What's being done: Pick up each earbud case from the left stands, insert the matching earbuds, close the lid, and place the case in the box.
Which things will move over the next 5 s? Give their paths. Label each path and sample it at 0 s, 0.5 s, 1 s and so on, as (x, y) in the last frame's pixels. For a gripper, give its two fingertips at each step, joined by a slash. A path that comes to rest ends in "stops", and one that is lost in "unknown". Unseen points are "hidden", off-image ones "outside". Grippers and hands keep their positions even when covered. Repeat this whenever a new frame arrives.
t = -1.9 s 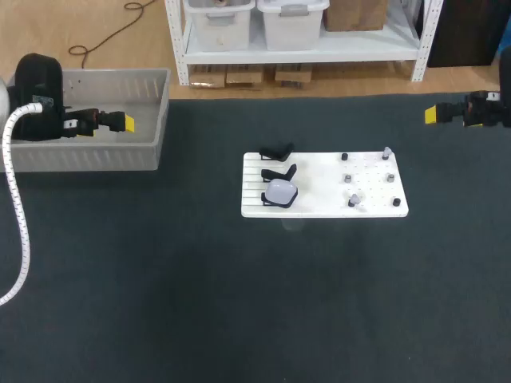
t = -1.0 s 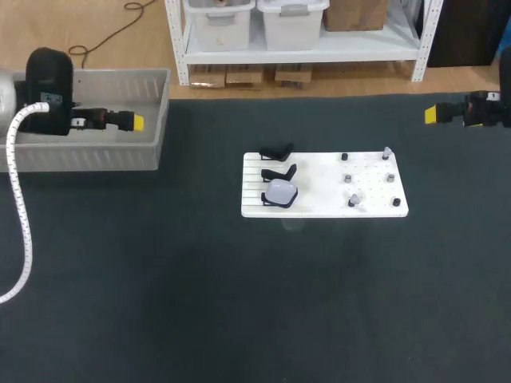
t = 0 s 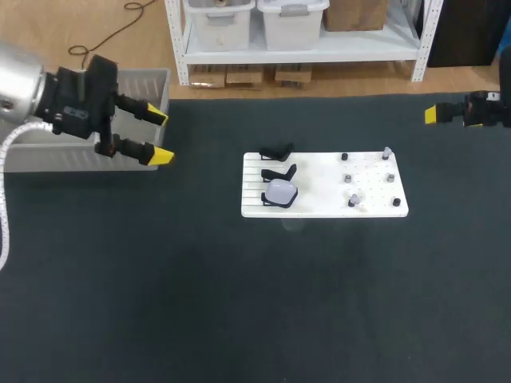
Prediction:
robot's left gripper: (163, 121)/(169, 155) (200, 134)/(195, 168) (216, 143)/(209, 175) (219, 143)/(211, 177) (235, 153)/(229, 186) (244, 166)/(240, 199) (253, 177)/(253, 210) (266, 181)/(267, 203) (271, 182)/(271, 201) (275, 182)/(275, 198) (277, 184)/(277, 200)

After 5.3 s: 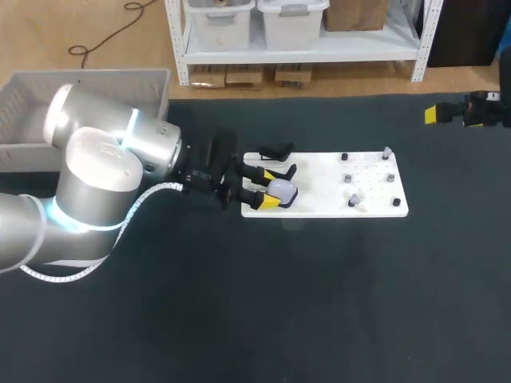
lavender earbud case: (281, 191) (281, 191) (281, 184) (281, 169) (281, 156) (288, 158) (292, 159) stops
robot's left gripper: (277, 186)/(277, 202) (278, 185)/(278, 200) (278, 184)/(278, 193) (282, 157)/(282, 167) (279, 155)/(279, 165) (280, 155)/(279, 165) (296, 159)/(296, 169) stops
robot's right gripper: (428, 119)/(464, 122) (428, 119)/(464, 122) (428, 119)/(464, 122) (428, 119)/(464, 122) (428, 119)/(464, 122) (427, 119)/(462, 121) (402, 138)/(434, 131) (370, 166)/(401, 154) (344, 174)/(374, 161) (316, 175)/(350, 164) (303, 176)/(338, 167)

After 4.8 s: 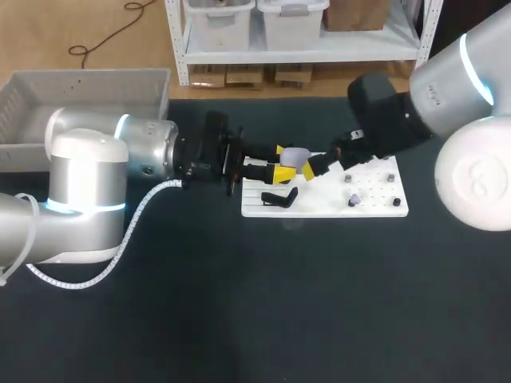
robot's right gripper: (307, 176)/(342, 166) (299, 172)/(334, 165) (298, 165)/(334, 158) (306, 140)/(342, 129) (354, 122)/(390, 102) (376, 137)/(416, 114) (375, 154)/(419, 135) (375, 157)/(404, 143) (380, 155)/(399, 145) (382, 156)/(397, 148) (384, 156)/(394, 150)

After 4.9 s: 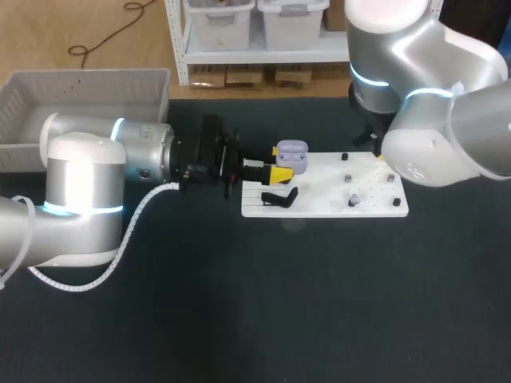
lavender earbud: hidden hidden hidden hidden (371, 143) (348, 142) (337, 142) (328, 141) (329, 138) (313, 141) (301, 144)
robot's right gripper: (384, 155)/(395, 149) (385, 157)/(394, 151) (386, 156)/(393, 151) (387, 150)/(394, 146) (369, 143)/(379, 140) (349, 147)/(359, 144) (343, 140)/(353, 138) (322, 143)/(333, 144) (326, 141)/(336, 144) (307, 145)/(317, 147) (300, 145)/(309, 147)

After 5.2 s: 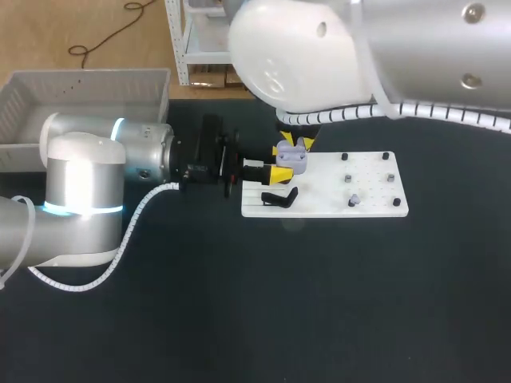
lavender earbud: (300, 143) (291, 148) (288, 147) (289, 149) (290, 151) (292, 153) (287, 156) stops
robot's right gripper: (300, 144)/(309, 147) (291, 149)/(300, 152) (289, 148)/(297, 151) (290, 150)/(298, 153) (292, 150)/(300, 153) (295, 152)/(303, 155) (287, 153)/(302, 158) (289, 140)/(344, 155) (339, 174)/(381, 182) (355, 190)/(381, 199) (352, 197)/(372, 205)

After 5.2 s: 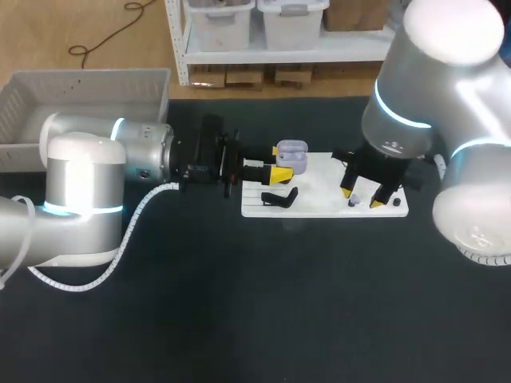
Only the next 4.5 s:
lavender earbud: (354, 199) (354, 199) (354, 199) (355, 197) (357, 192) (359, 187) (356, 161) (319, 138) (306, 135) (304, 132)
robot's right gripper: (351, 196)/(372, 204) (349, 197)/(366, 204) (350, 199)/(363, 204) (351, 202)/(363, 207) (351, 200)/(360, 204) (356, 189)/(365, 192) (352, 164)/(362, 167) (315, 141)/(325, 143) (303, 138)/(313, 140) (301, 135)/(311, 136)

